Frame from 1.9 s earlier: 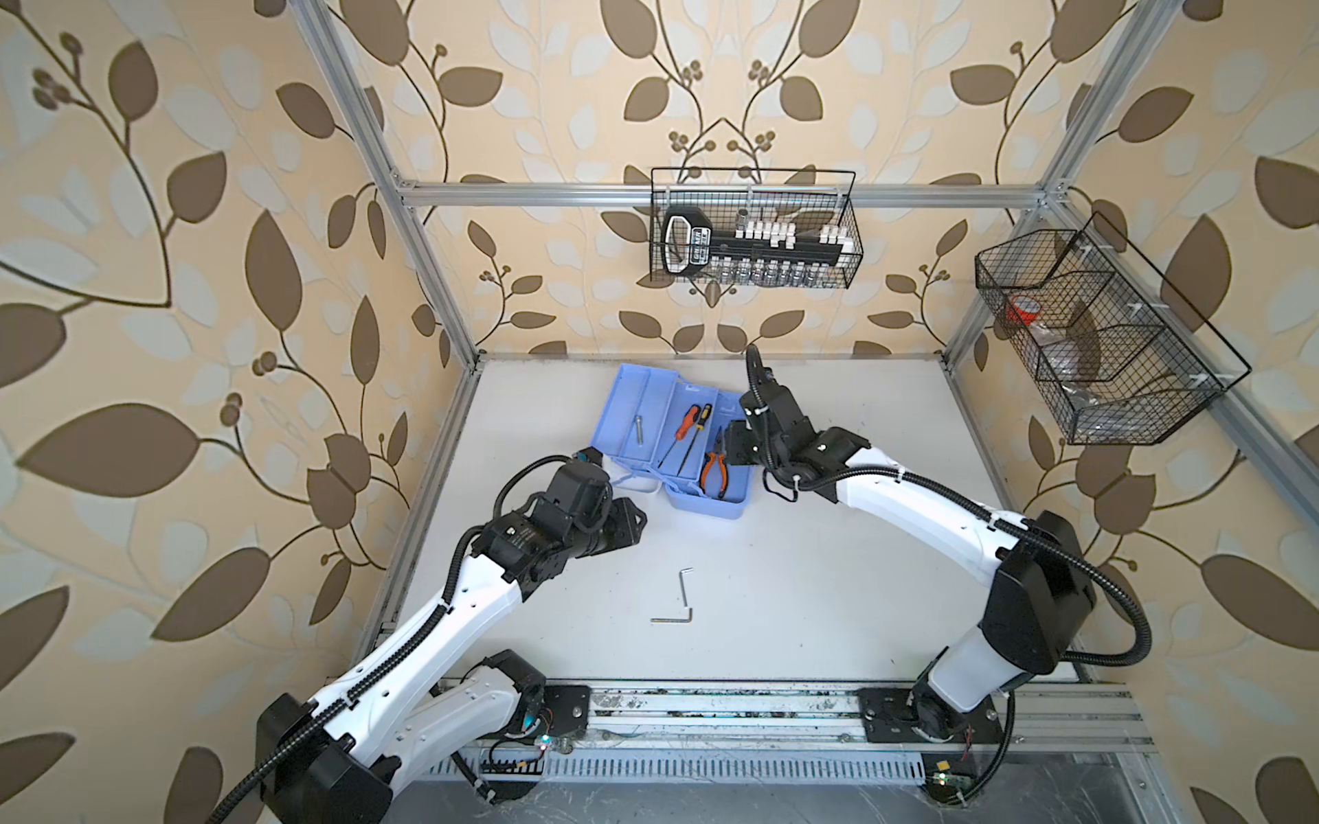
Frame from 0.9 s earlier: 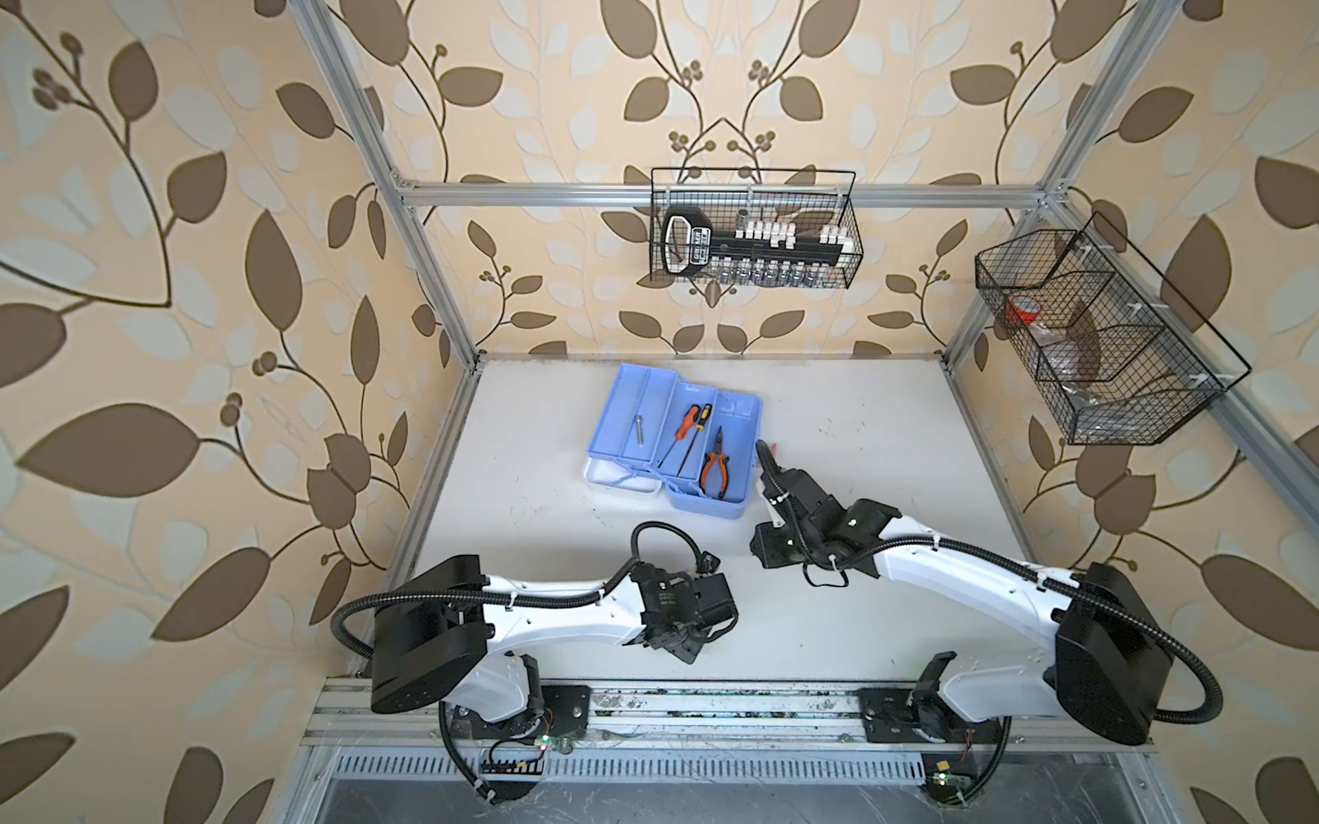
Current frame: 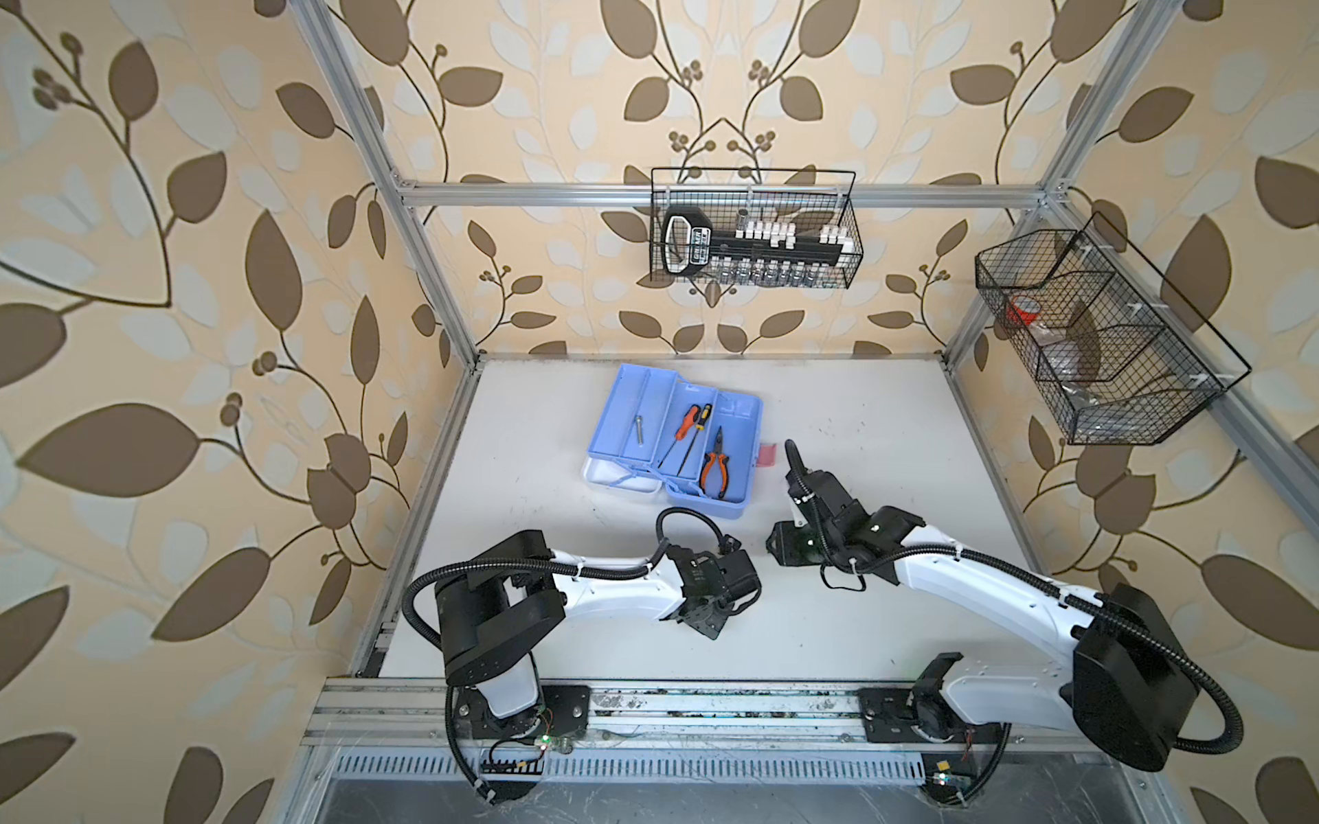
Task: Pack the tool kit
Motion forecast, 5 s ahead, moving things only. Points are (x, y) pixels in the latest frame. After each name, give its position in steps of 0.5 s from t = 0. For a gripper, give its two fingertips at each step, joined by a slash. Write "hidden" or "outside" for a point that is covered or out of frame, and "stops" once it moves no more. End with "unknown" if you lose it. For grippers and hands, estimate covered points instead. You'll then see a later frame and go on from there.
small silver hex key: hidden hidden (682, 587) hidden hidden hidden hidden (643, 576) (629, 560) (620, 519) hidden
robot's left gripper: (694, 602)/(706, 610) (674, 571)/(687, 575) (600, 571)/(620, 564) (602, 586)/(619, 575) (604, 577)/(630, 559) (618, 557)/(642, 538) (630, 554)/(645, 540) (634, 555)/(643, 546) (633, 547)/(634, 546) (614, 490)/(615, 489) (594, 423)/(595, 422)
robot's right gripper: (767, 546)/(786, 545) (739, 563)/(759, 556) (676, 596)/(695, 586) (672, 593)/(684, 588) (675, 580)/(676, 579) (663, 580)/(664, 580) (648, 577)/(649, 576) (635, 563)/(636, 563) (630, 560)/(631, 559) (675, 509)/(689, 505) (723, 536)/(738, 532)

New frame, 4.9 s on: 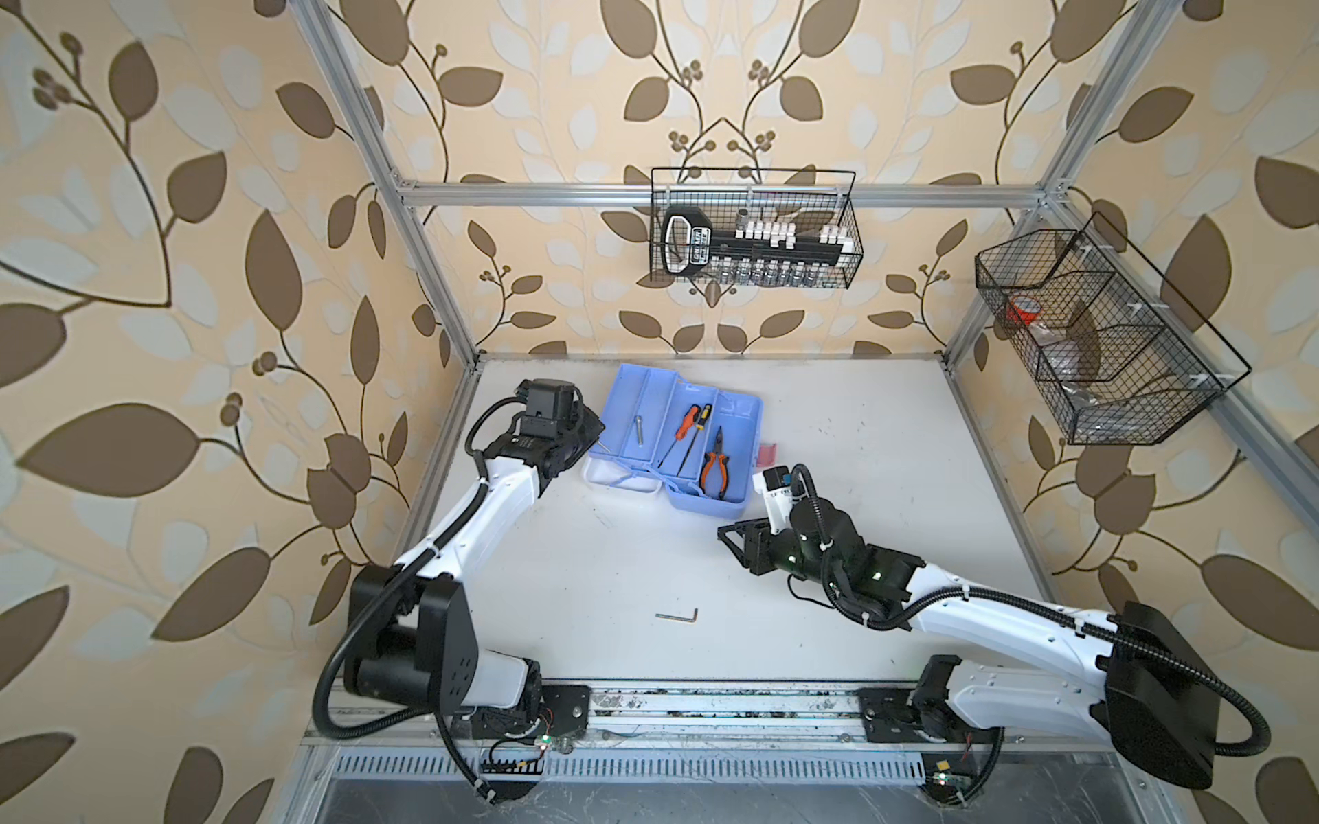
robot's left gripper: (589, 426)/(590, 425) (611, 379)/(612, 378) (618, 353)/(620, 353) (622, 387)/(624, 387) (608, 392)/(631, 396) (613, 389)/(632, 388) (564, 472)/(586, 461) (566, 506)/(586, 495) (564, 509)/(584, 497) (558, 509)/(578, 497) (577, 519)/(597, 506)
robot's right gripper: (719, 532)/(735, 528) (729, 537)/(744, 533) (726, 542)/(739, 539) (724, 542)/(738, 540) (724, 542)/(738, 540) (693, 590)/(710, 575) (672, 647)/(687, 617) (681, 624)/(690, 600) (681, 614)/(684, 606) (683, 604)/(684, 603) (676, 568)/(677, 568)

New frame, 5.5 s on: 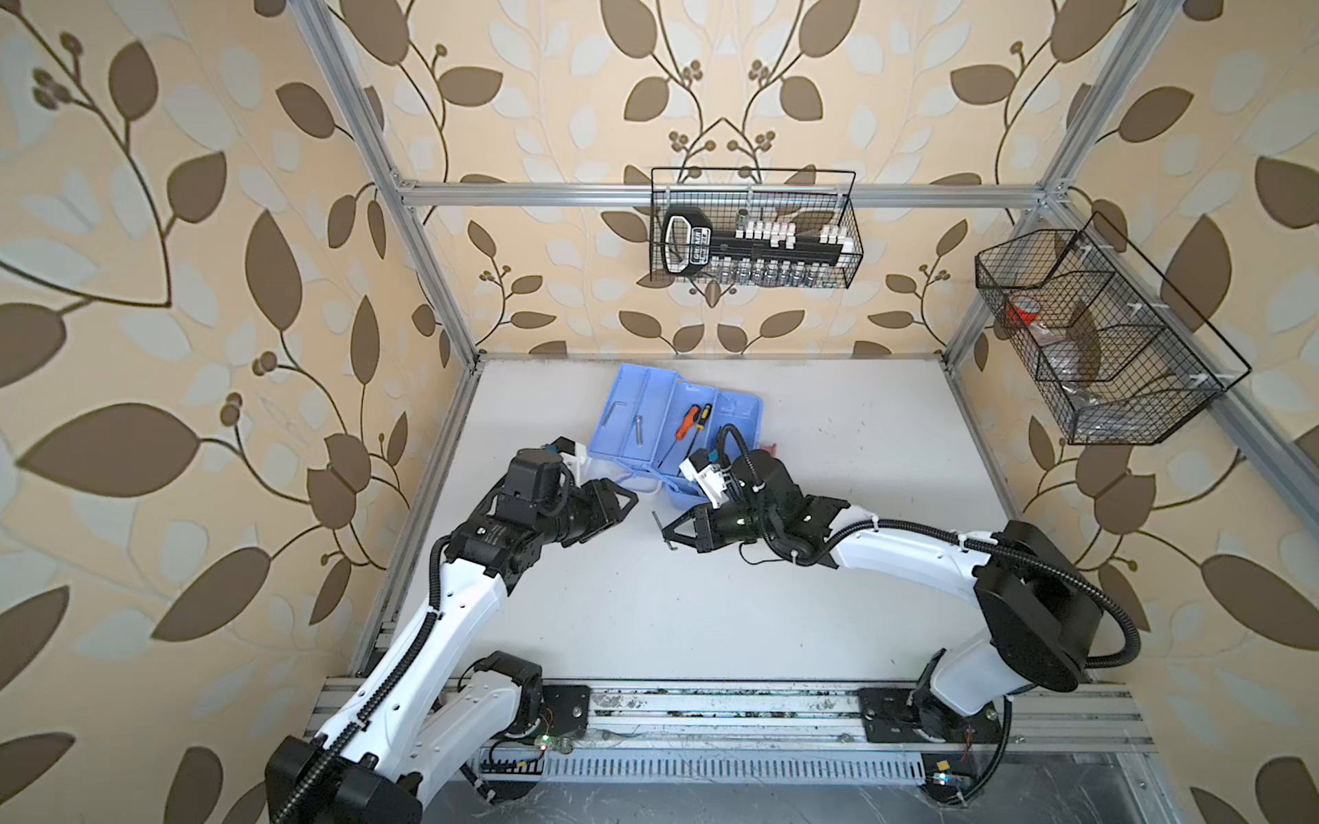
dark hex key: (664, 531) (662, 540) (662, 540) (660, 537) (655, 538) hidden hidden hidden hidden hidden (606, 431)
robot's left gripper: (616, 509)/(635, 497) (639, 512)/(654, 506) (642, 520)/(658, 514) (640, 522)/(662, 513) (653, 519)/(657, 517) (650, 502)/(651, 501) (607, 420)/(608, 420) (614, 388)/(615, 388) (606, 407)/(607, 407) (604, 418)/(614, 420) (606, 410)/(623, 409)
robot's right gripper: (664, 534)/(665, 534) (662, 544)/(663, 544) (662, 540)/(662, 540) (663, 538)/(663, 538) (656, 535)/(656, 535) (661, 528)/(669, 528) (711, 524)/(727, 521) (733, 539)/(751, 536) stops

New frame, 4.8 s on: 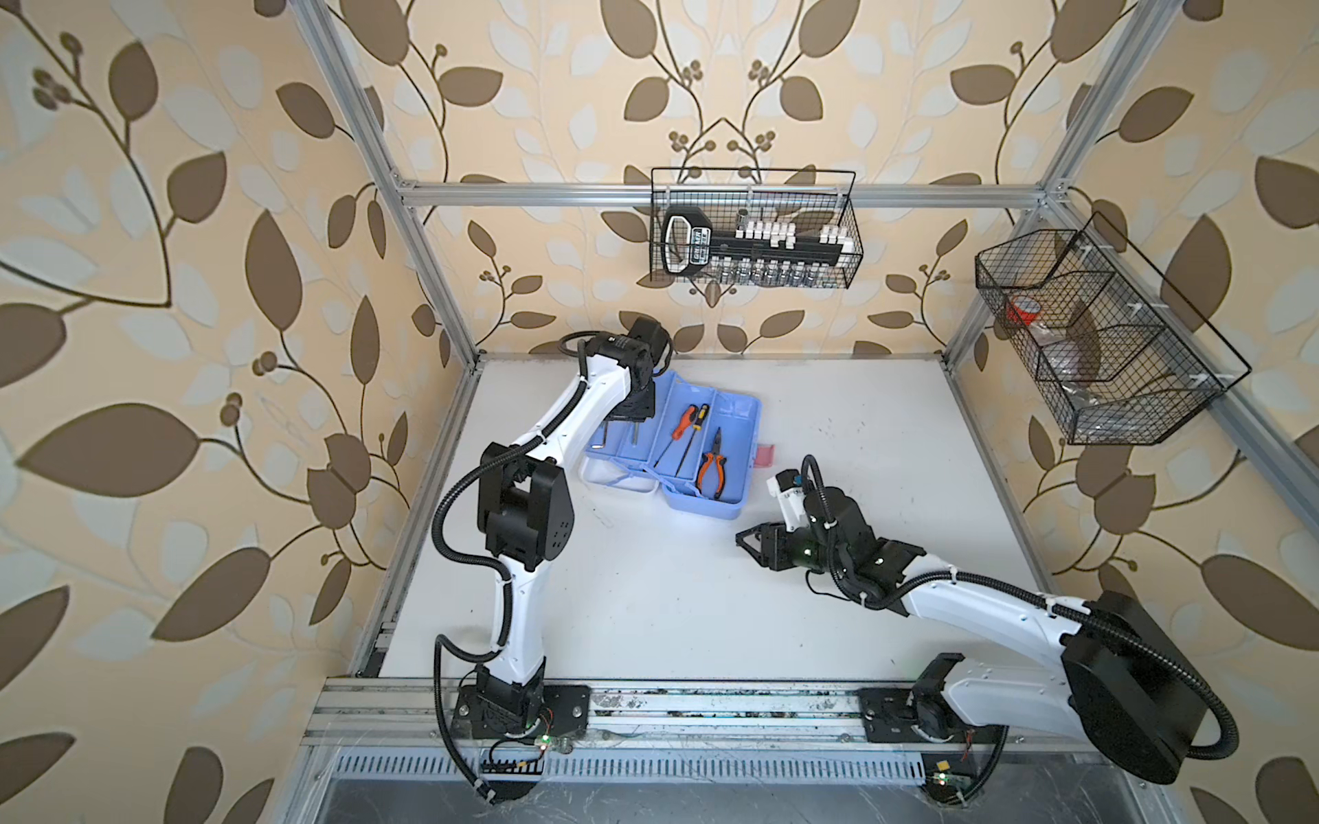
small silver hex key: (608, 414) (608, 414) (608, 414) (608, 414) (616, 414) (635, 418) (635, 419) (635, 420) (640, 418) (645, 414) hidden
dark hex key: (606, 431) (606, 431) (606, 431) (607, 431) (613, 431) (635, 435) (636, 436) (637, 437) stops
blue toolbox with white lid: (672, 441) (672, 441) (672, 441) (672, 441) (680, 440) (699, 437) stops
robot's left gripper: (613, 414)/(629, 415) (551, 440)/(565, 434) (553, 469)/(563, 456) (568, 460)/(577, 442) (589, 462)/(597, 447) (610, 468)/(619, 456) (607, 489)/(625, 472) (610, 493)/(628, 480) (623, 482)/(631, 478) (621, 475)/(625, 473) (603, 468)/(607, 466)
robot's right gripper: (737, 539)/(755, 536) (749, 511)/(775, 509) (761, 470)/(778, 472) (751, 464)/(764, 466) (754, 464)/(769, 467) (764, 460)/(780, 464) (780, 462)/(796, 467) stops

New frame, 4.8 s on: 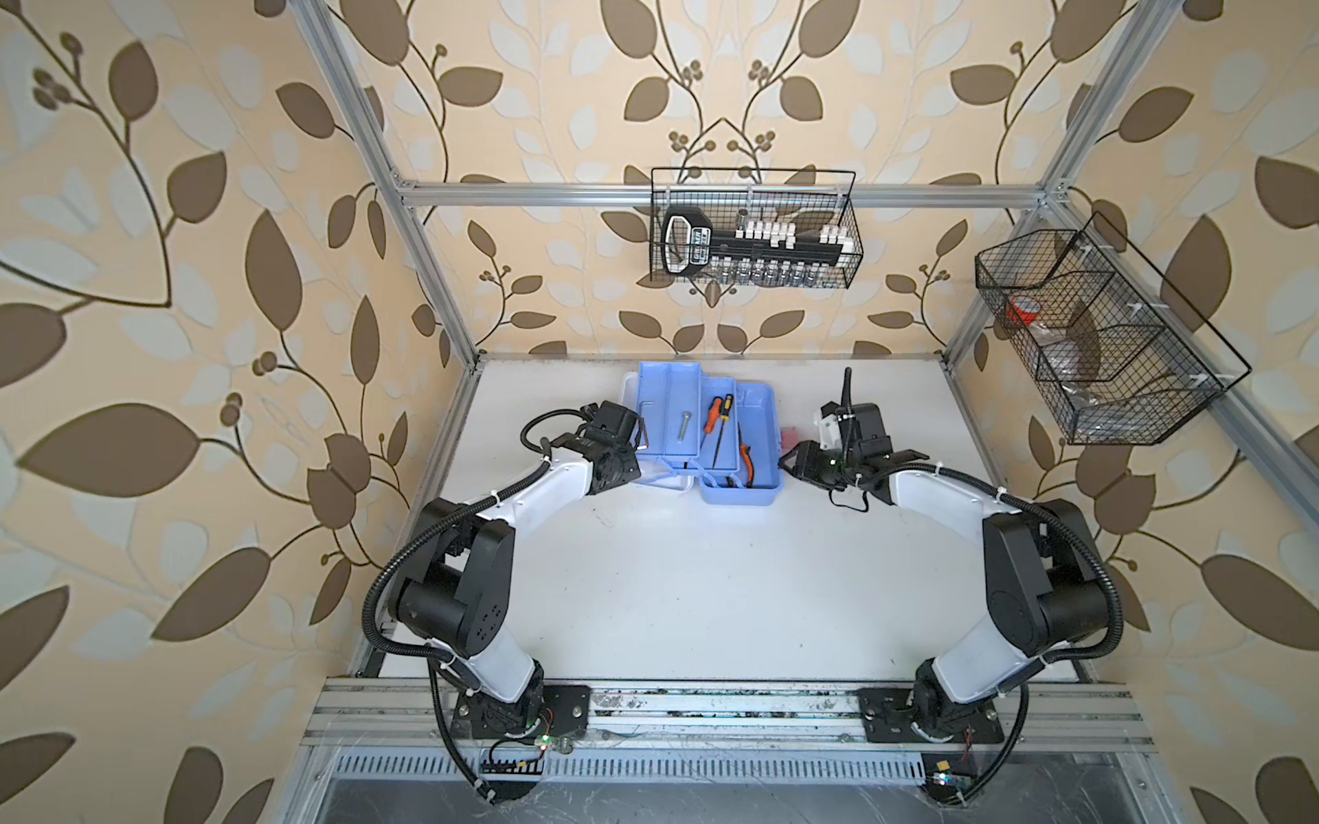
robot's left gripper: (610, 470)/(614, 469) (610, 455)/(614, 454) (639, 427)/(643, 428) (665, 429)/(669, 430) (666, 430)/(671, 431) (705, 437)/(714, 439) (729, 448)/(741, 451) (689, 422)/(707, 423) (654, 418)/(667, 413) (666, 431)/(685, 423) (667, 431)/(686, 423)
robot's right gripper: (780, 462)/(795, 468) (761, 471)/(776, 476) (749, 482)/(765, 487) (749, 483)/(764, 487) (748, 483)/(764, 487) (742, 485)/(758, 489) (740, 484)/(756, 488) (773, 465)/(785, 470) (789, 479)/(790, 479) (769, 470)/(770, 471) (760, 461)/(761, 462)

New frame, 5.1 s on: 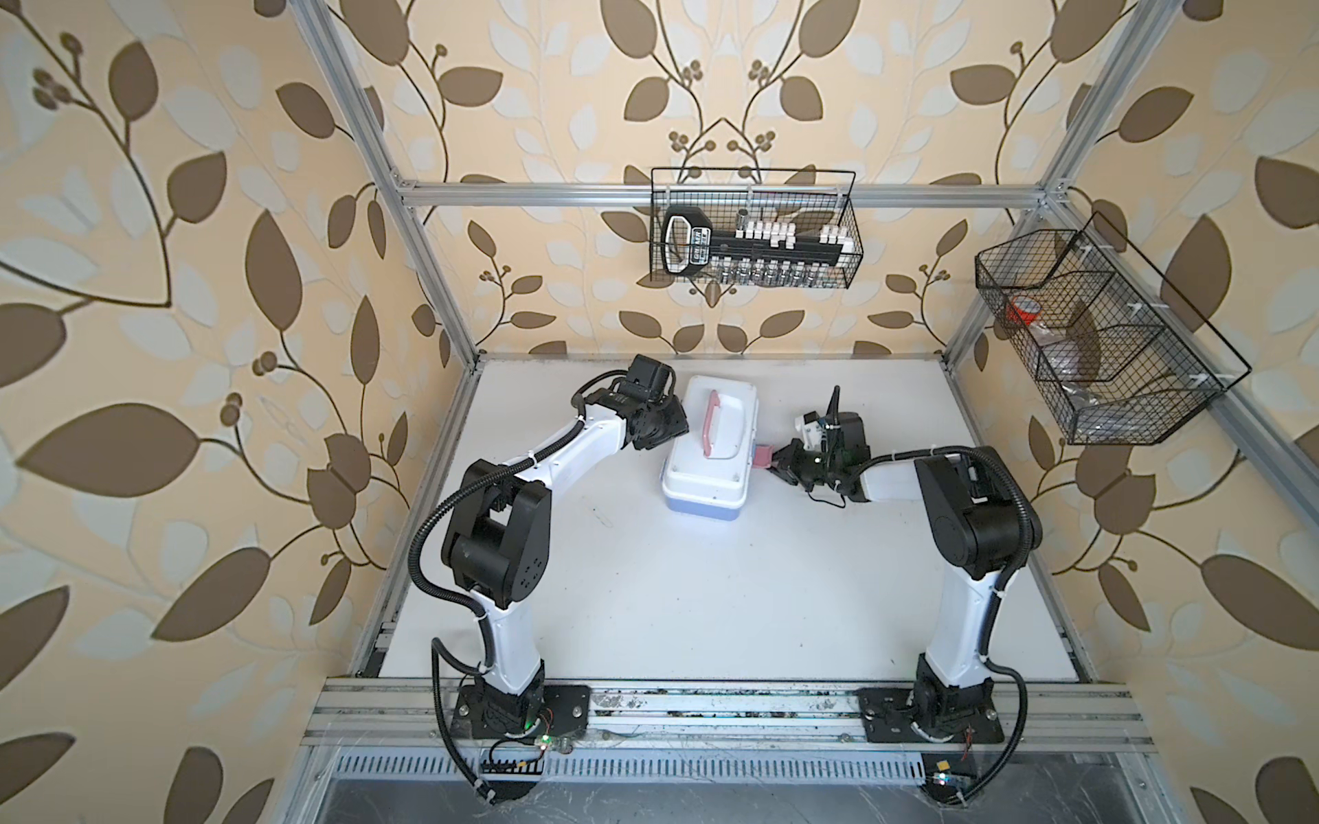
robot's right gripper: (760, 461)/(761, 462) (763, 449)/(764, 450) (760, 447)/(762, 449) (758, 448)/(759, 449) (755, 447)/(757, 449) (768, 448)/(772, 459) (764, 436)/(760, 461) (750, 437)/(745, 463) (752, 433)/(747, 460) stops

